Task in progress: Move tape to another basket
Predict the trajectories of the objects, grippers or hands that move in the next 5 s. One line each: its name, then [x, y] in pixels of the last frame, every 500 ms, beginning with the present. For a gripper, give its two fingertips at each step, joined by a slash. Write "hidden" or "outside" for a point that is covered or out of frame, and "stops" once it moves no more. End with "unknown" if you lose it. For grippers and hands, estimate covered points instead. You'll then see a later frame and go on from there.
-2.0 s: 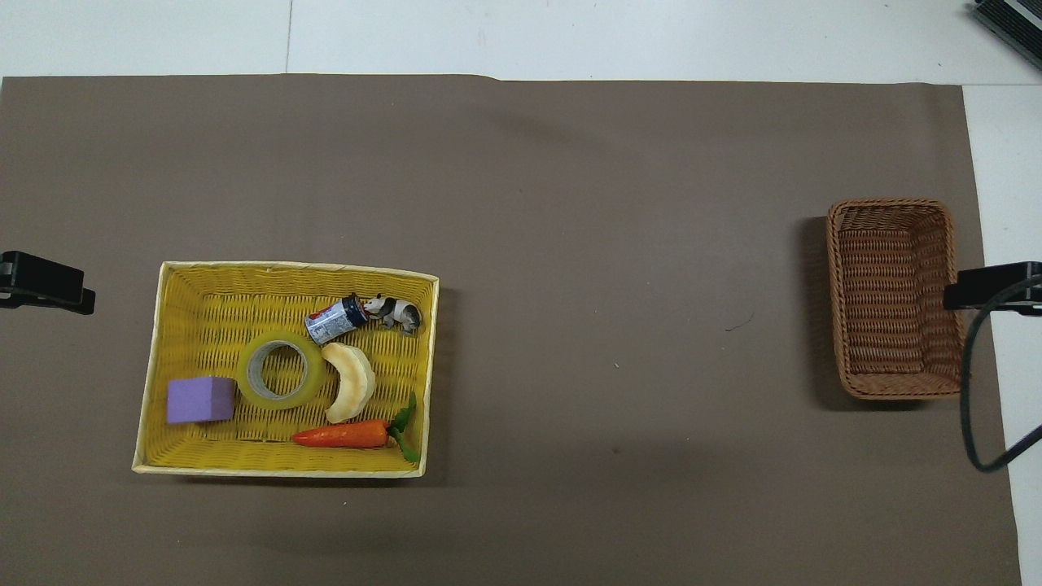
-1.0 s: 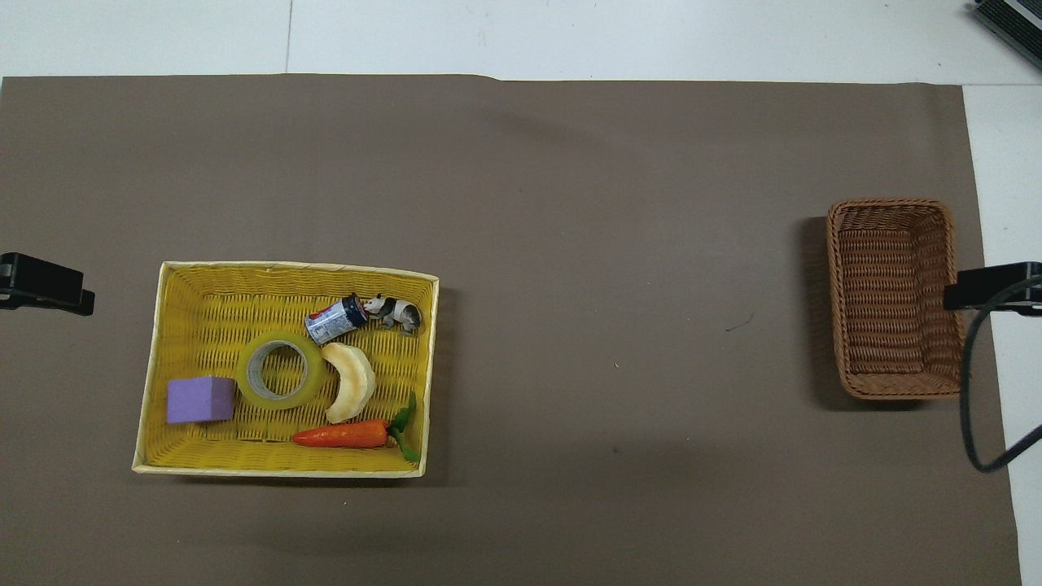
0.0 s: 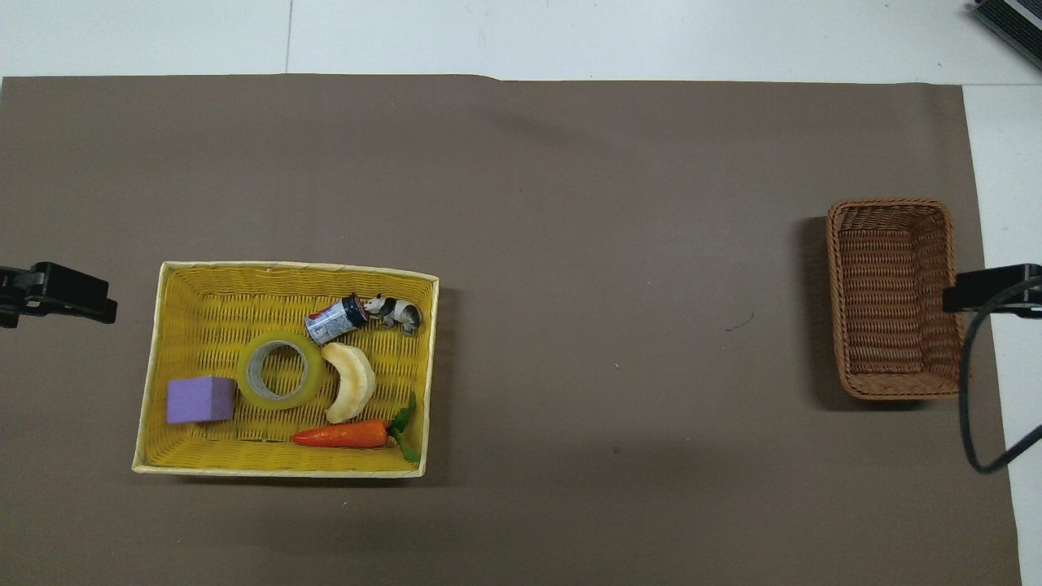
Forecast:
yellow tape roll: [280, 370] [280, 370] [280, 370] [280, 370] [280, 370] [280, 370] [280, 370] [280, 370] [280, 370] [280, 370] [236, 319]
robot's left gripper: [105, 311]/[12, 316] [118, 297]/[25, 300] [125, 295]/[34, 298] [159, 307]/[76, 310] [187, 308]/[110, 305] [220, 316]/[153, 303] [216, 318]/[153, 299] [244, 349]/[188, 330] [276, 379]/[237, 364] [260, 359]/[247, 354] [205, 312]/[189, 310]
robot's right gripper: outside/[952, 302] outside/[951, 303] outside/[952, 304] outside/[967, 305] outside/[965, 306] outside/[958, 306] outside/[959, 306] outside/[960, 305] outside/[962, 291] outside/[965, 290] [1032, 316]/[935, 307]

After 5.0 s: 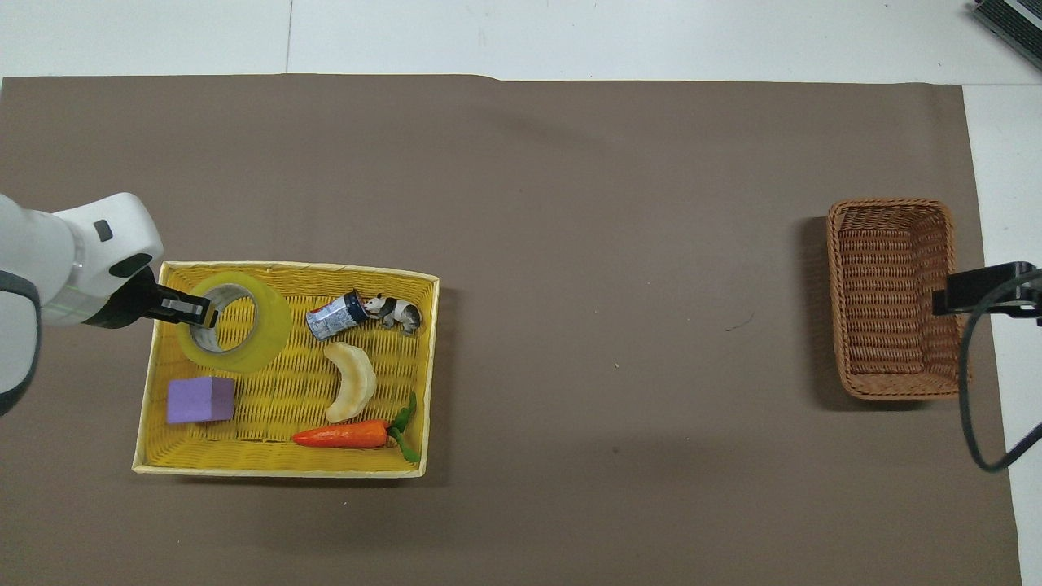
yellow tape roll: [234, 322] [266, 294] [344, 313] [465, 335] [538, 351] [557, 360] [565, 366] [617, 354] [780, 308] [879, 279] [907, 284]
robot's left gripper: [211, 317]/[195, 314] [238, 293]/[222, 295] [307, 317]/[291, 318] [442, 321]/[426, 319] [517, 349]/[500, 346] [531, 350]/[514, 348] [549, 340]/[494, 341] [509, 311]/[449, 332] [393, 279]/[331, 299] [277, 241]/[209, 260] [246, 242]/[170, 255]
robot's right gripper: [1040, 314]/[944, 304] [890, 292]/[802, 304] [747, 289]/[665, 294] [636, 330]/[556, 338] [612, 347]/[537, 364] [598, 354]/[561, 364] [586, 361]/[586, 361] [613, 350]/[613, 350] [770, 303]/[770, 303] [898, 275]/[898, 275] [907, 288]/[907, 288]

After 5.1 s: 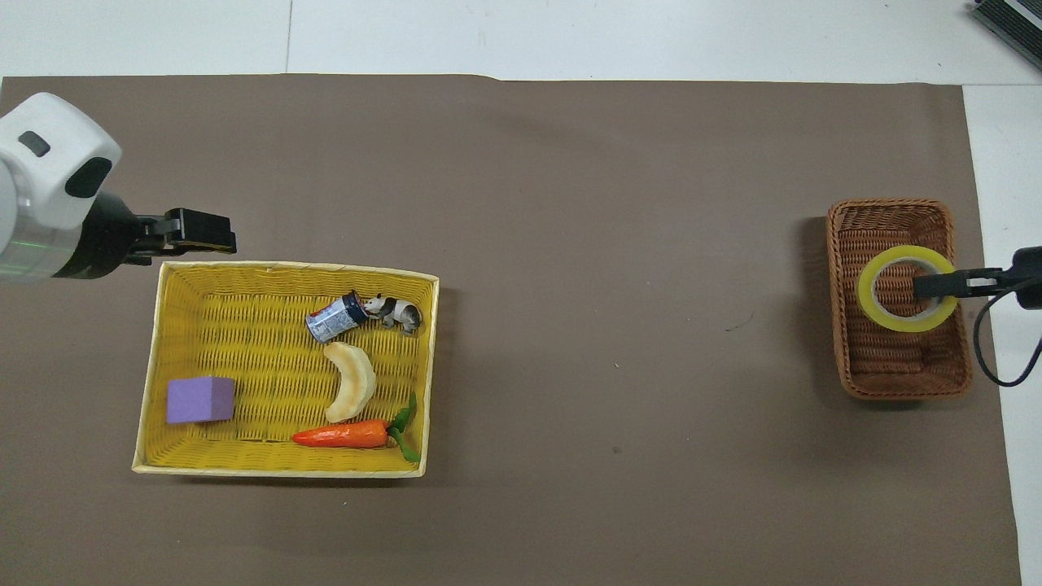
yellow tape roll: [909, 288] [897, 292] stops
robot's left gripper: [225, 241]/[146, 253] [122, 260]/[41, 271] [107, 267]/[18, 271] [110, 281]/[20, 280] stops
robot's right gripper: [905, 289]/[905, 289] [895, 291]/[894, 291] [908, 290]/[888, 292] [930, 275]/[903, 277] [975, 199]/[923, 209] [967, 206]/[901, 206] [929, 241]/[853, 230] [1011, 301]/[923, 285] [1040, 321]/[948, 308] outside/[957, 309] outside/[954, 313]

